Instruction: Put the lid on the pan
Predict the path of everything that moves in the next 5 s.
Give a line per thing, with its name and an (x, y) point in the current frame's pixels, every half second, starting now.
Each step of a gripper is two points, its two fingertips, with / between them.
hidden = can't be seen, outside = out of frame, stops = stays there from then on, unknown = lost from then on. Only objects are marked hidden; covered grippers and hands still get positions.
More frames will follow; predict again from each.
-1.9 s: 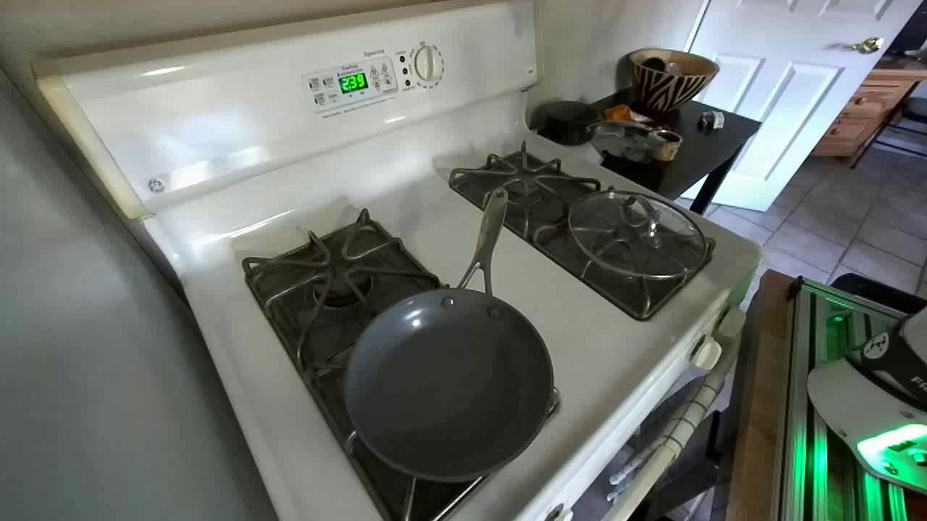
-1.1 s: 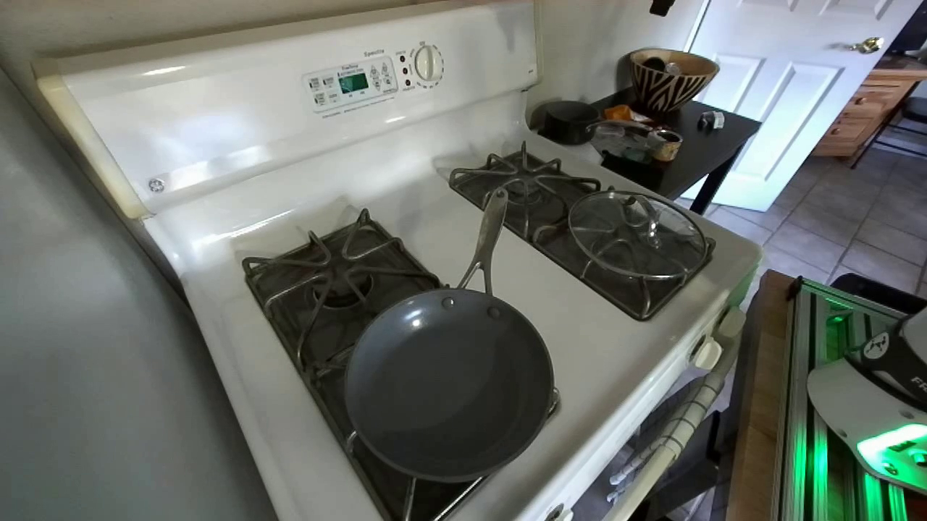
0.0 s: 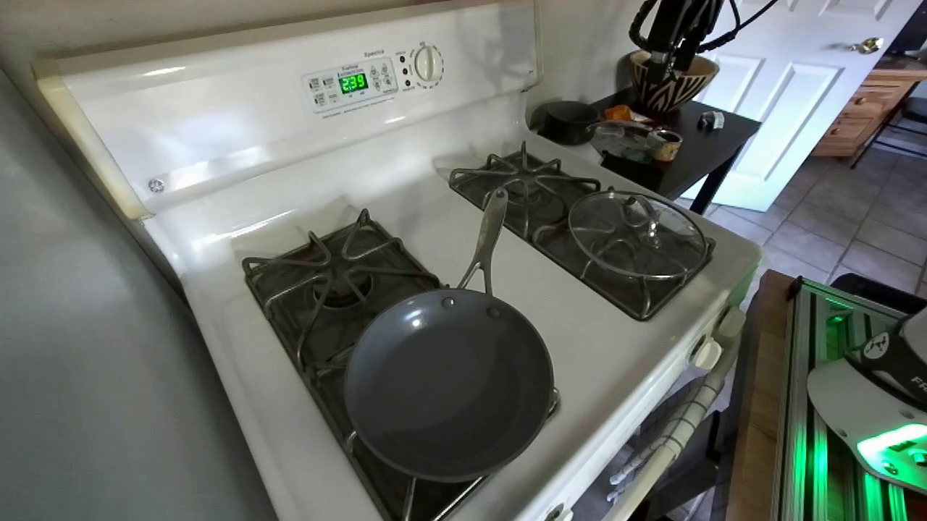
gripper: (680, 69)/(655, 82) (674, 96)/(644, 106) (676, 149)/(641, 160) (682, 179)/(644, 193) (665, 190)/(628, 205) (653, 200)/(621, 212) (649, 211)/(624, 221) (649, 209)/(622, 219) (642, 213)/(627, 218) stops

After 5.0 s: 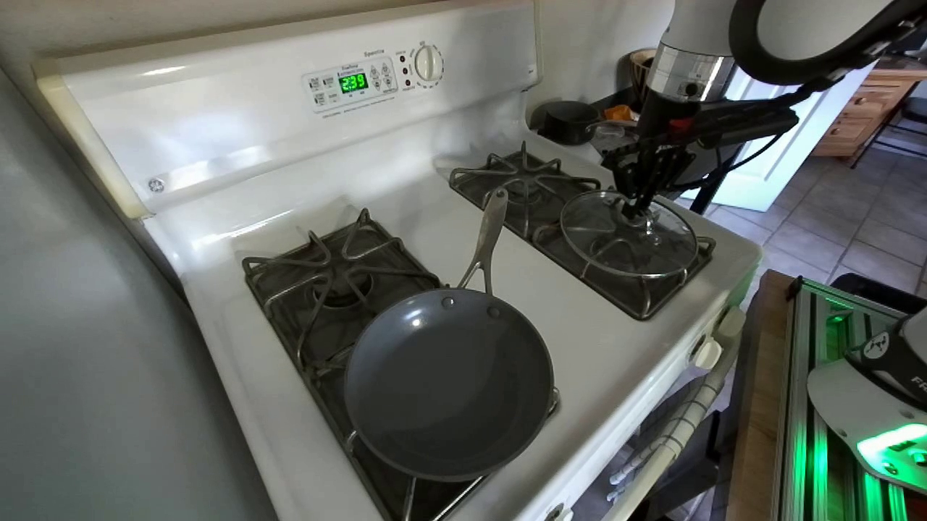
glass lid: (629, 233) (613, 221) (606, 209) (595, 203) (592, 204) (584, 220) (545, 254) (503, 288) (461, 323) (450, 359) (445, 373)
gripper: (635, 214)/(631, 215) (621, 201)/(617, 203) (614, 184)/(610, 187) (605, 170)/(601, 173) (602, 171)/(599, 174) (596, 185)/(593, 189) (550, 206)/(547, 211) (497, 241)/(494, 248) (471, 282)/(469, 290) (456, 321)/(454, 329) (453, 334)/(451, 342)

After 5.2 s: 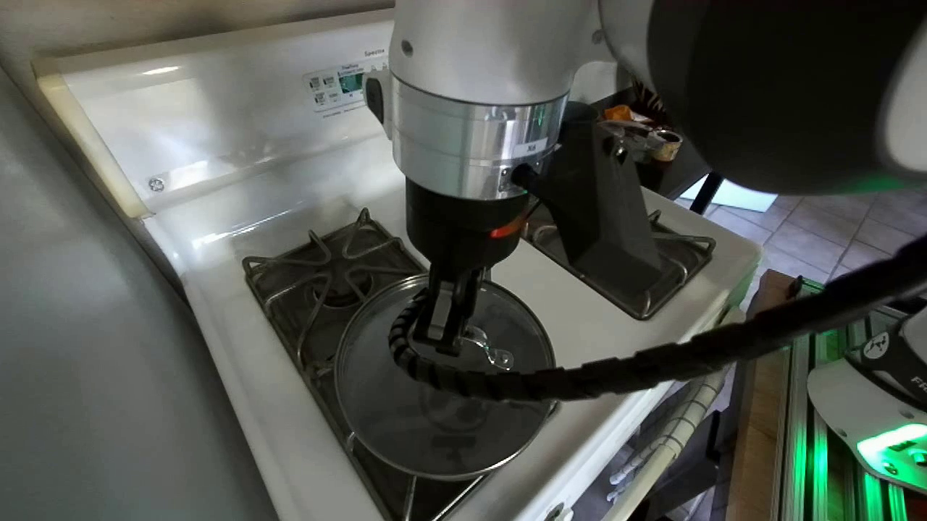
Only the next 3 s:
gripper: (452, 334)/(450, 343) (450, 340)/(447, 348) (451, 339)/(448, 347) (453, 341)/(450, 349) (453, 342)/(450, 350) (453, 342)/(450, 350) (447, 304)/(427, 351)

